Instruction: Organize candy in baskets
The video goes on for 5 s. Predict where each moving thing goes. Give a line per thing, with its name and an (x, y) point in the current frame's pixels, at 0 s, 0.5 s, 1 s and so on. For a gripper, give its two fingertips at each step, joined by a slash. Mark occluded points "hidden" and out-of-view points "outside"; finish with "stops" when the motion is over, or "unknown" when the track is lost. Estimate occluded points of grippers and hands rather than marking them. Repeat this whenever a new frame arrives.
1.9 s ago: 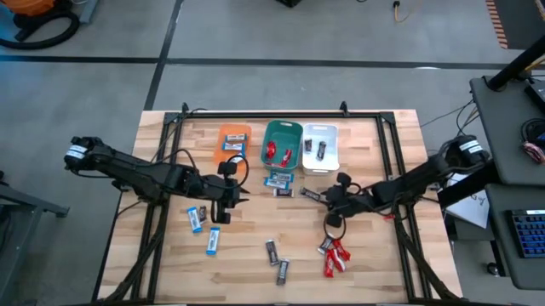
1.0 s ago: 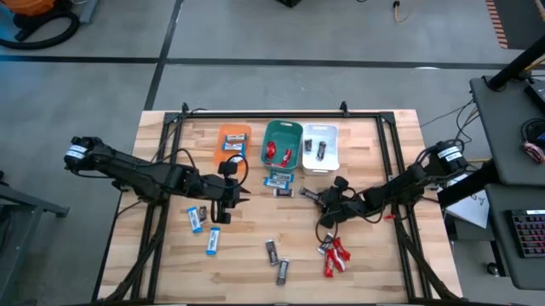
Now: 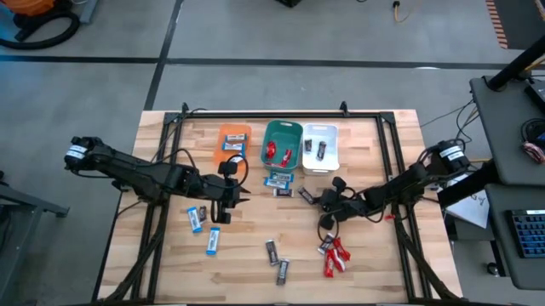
dark brown candy bar: (307, 196) (311, 191) (314, 186) (317, 183) (317, 183) (318, 184) (315, 182) (313, 180) (314, 163) (318, 139) hidden
robot's right gripper: (313, 200)/(313, 200) (309, 198)/(309, 198) (313, 172)/(313, 172) (317, 186)/(317, 186) (324, 192)/(325, 189) (325, 192)/(329, 186) (325, 188)/(326, 186) (321, 188)/(321, 188) (321, 167)/(321, 167) (329, 145)/(329, 145) (328, 149)/(328, 149)

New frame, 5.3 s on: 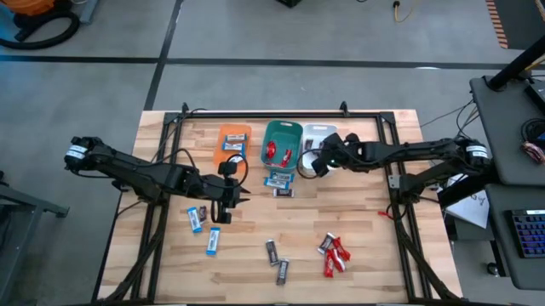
dark brown candy bar: (203, 214) (203, 214) (203, 214) (203, 214) hidden (201, 215) hidden (254, 173) (263, 171) (279, 169) (281, 169)
robot's left gripper: (249, 193)/(249, 198) (228, 202)/(229, 206) (209, 209)/(211, 212) (207, 209)/(210, 212) (199, 205)/(207, 212) (200, 207)/(204, 212) (207, 209)/(207, 210) (240, 186)/(240, 186) (264, 159)/(264, 159) (276, 165)/(276, 165) (279, 164)/(279, 164)
robot's right gripper: (324, 151)/(324, 151) (315, 186)/(315, 186) (316, 187)/(316, 187) (316, 187)/(316, 187) (316, 187)/(316, 187) (316, 184)/(316, 184) (315, 184)/(315, 184) (308, 181)/(308, 181) (295, 168)/(295, 168) (296, 169)/(296, 167) (285, 177)/(286, 166)

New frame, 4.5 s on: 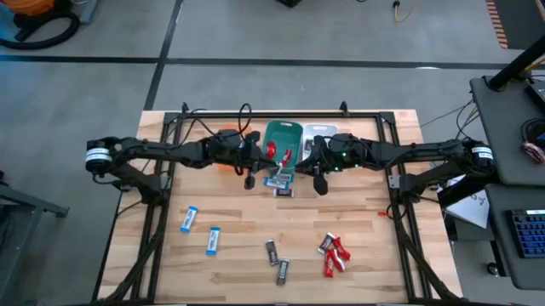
robot's left gripper: (276, 165)/(276, 165) (279, 164)/(279, 164) (280, 168)/(280, 168) (280, 168)/(280, 169) (258, 179)/(258, 181) (218, 190)/(218, 192) (199, 199)/(202, 203) (187, 208)/(194, 216) (191, 209)/(198, 215) (195, 211)/(198, 214) (213, 206)/(213, 206)
robot's right gripper: (296, 169)/(296, 167) (285, 177)/(286, 166) (281, 175)/(281, 167) (282, 174)/(282, 174) (306, 160)/(307, 159) (323, 143)/(324, 142) stops

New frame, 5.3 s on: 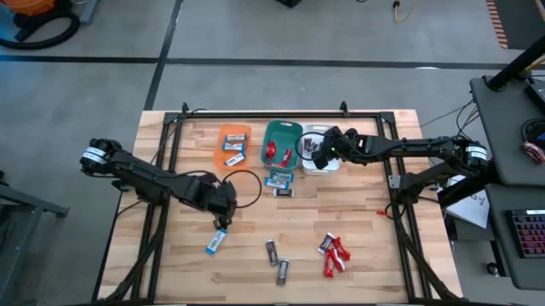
blue and white candy bar: hidden hidden (238, 213) (238, 213) (238, 213) (239, 213) (240, 213) (242, 212) (238, 176) (232, 144) (233, 144)
robot's left gripper: (224, 202)/(224, 202) (231, 202)/(231, 202) (235, 203)/(235, 203) (241, 210)/(241, 217) (237, 205)/(237, 216) (239, 210)/(239, 218) (240, 212)/(240, 216) (242, 210)/(242, 214) (237, 175)/(239, 178) (230, 145)/(233, 146) (230, 144)/(234, 146)
robot's right gripper: (322, 146)/(326, 143) (323, 148)/(327, 145) (316, 154)/(320, 150) stops

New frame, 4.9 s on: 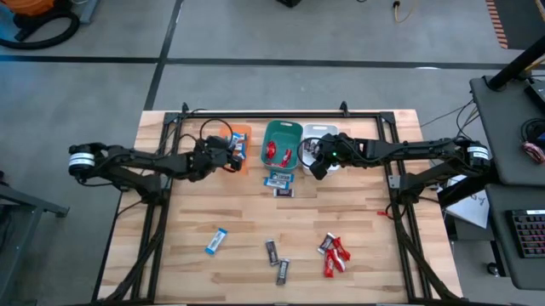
blue and white candy bar: (233, 143) (232, 148) (233, 155) stops
red candy bar: (341, 249) (341, 249) (341, 249) (341, 249) (341, 249) (341, 249) (341, 248) (344, 245) (322, 210) (294, 167) (285, 153)
robot's left gripper: (230, 144)/(233, 146) (229, 142)/(237, 145) (237, 146)/(243, 152) (243, 154)/(248, 162) (243, 153)/(248, 161) (243, 153)/(248, 161) (243, 153)/(248, 161) (244, 155)/(249, 163) (245, 156)/(249, 164) (248, 173)/(251, 181) (223, 191)/(226, 198)
robot's right gripper: (314, 156)/(317, 152) (313, 157)/(317, 154) (310, 176)/(312, 172) (331, 211)/(334, 208) (345, 234)/(349, 232) (341, 248)/(345, 244) (339, 249)/(345, 244) (341, 246)/(342, 246) (328, 209)/(328, 209) (290, 162)/(290, 161) (285, 148)/(285, 148)

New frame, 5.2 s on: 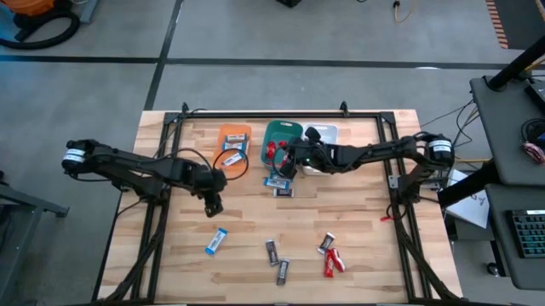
blue and white candy bar: (216, 241) (216, 241) (216, 241) (216, 241) (215, 240) (214, 239) (215, 239) (217, 239) (229, 208) (232, 155) (233, 142)
robot's left gripper: (217, 193)/(220, 201) (211, 205)/(216, 212) (208, 208)/(215, 219) (214, 221)/(220, 232) (214, 228)/(219, 241) (213, 234)/(218, 246) (214, 237)/(216, 243) (216, 239)/(218, 243) (230, 206)/(232, 210) (231, 157)/(234, 161) (231, 140)/(234, 143)

